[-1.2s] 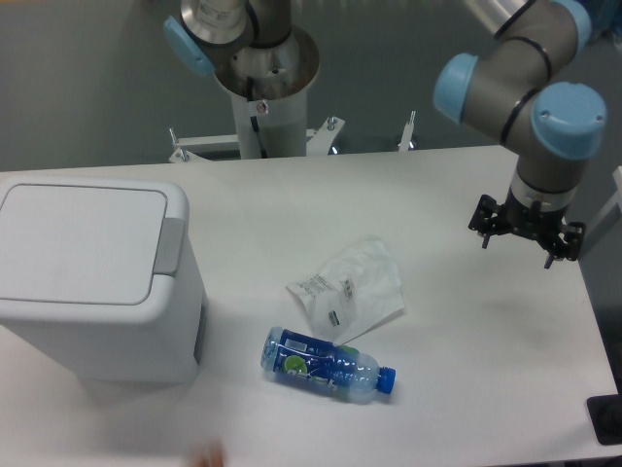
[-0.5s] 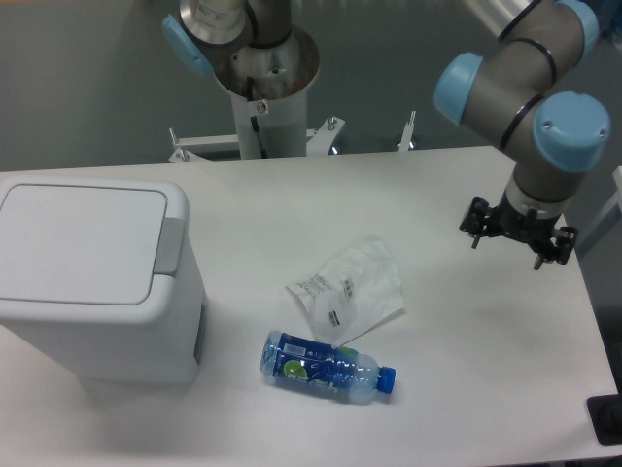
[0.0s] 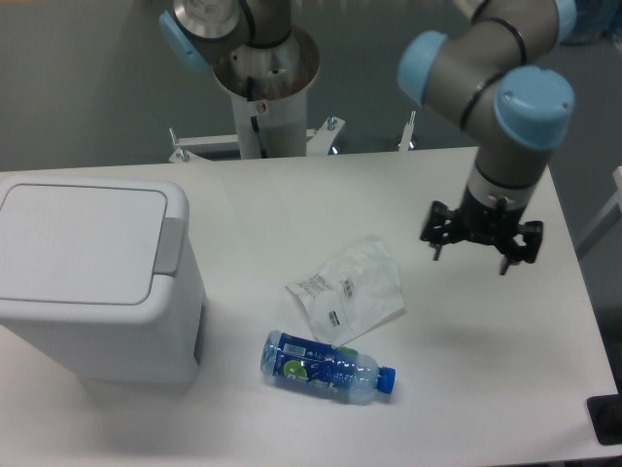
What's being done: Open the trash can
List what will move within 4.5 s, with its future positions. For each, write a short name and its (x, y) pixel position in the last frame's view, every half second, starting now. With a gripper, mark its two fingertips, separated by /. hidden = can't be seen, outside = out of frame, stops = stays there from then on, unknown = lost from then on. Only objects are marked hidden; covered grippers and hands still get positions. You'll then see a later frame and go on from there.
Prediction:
white trash can lid: (80, 243) (80, 243) (80, 243) (80, 243) (58, 230) (31, 213) (9, 203) (6, 216) stops
gripper: (499, 269)/(437, 256) (405, 261)/(338, 248) (321, 278)/(249, 256) (266, 278)/(193, 256) (245, 266)/(176, 244) (244, 273)/(176, 251) (246, 276)/(178, 254) (249, 276)/(179, 253) (342, 265)/(273, 254) (444, 265)/(380, 253)

